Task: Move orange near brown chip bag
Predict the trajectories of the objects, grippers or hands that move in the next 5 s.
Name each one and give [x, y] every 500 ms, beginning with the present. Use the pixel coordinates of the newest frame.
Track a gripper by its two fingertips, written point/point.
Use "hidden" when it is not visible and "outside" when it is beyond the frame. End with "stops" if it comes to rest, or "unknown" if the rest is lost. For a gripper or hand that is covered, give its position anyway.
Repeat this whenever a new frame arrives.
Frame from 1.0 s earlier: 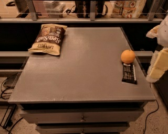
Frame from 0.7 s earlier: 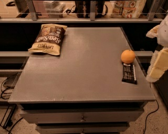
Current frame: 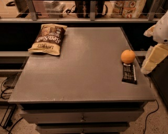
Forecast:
orange: [128, 57] [128, 57] [128, 57] [128, 57] [128, 57] [128, 57] [128, 54] [124, 50] [117, 41] [111, 37] [101, 37]
robot gripper: [144, 72]/[144, 34] [141, 71]/[144, 35] [136, 68]/[141, 40] [130, 64]/[136, 45] [124, 62]/[129, 49] [122, 61]/[125, 52] [121, 58]/[123, 51] [117, 53]/[120, 46] [110, 44]/[113, 37] [104, 40]/[107, 33] [94, 39]/[97, 33]

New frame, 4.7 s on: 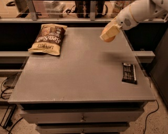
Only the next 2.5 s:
orange: [108, 35] [97, 37] [86, 40] [76, 42] [70, 42] [67, 42]
robot gripper: [102, 38]/[105, 31] [91, 40]/[94, 33] [80, 41]/[82, 35] [70, 43]/[72, 37] [64, 42]/[67, 37] [61, 46]/[65, 34]

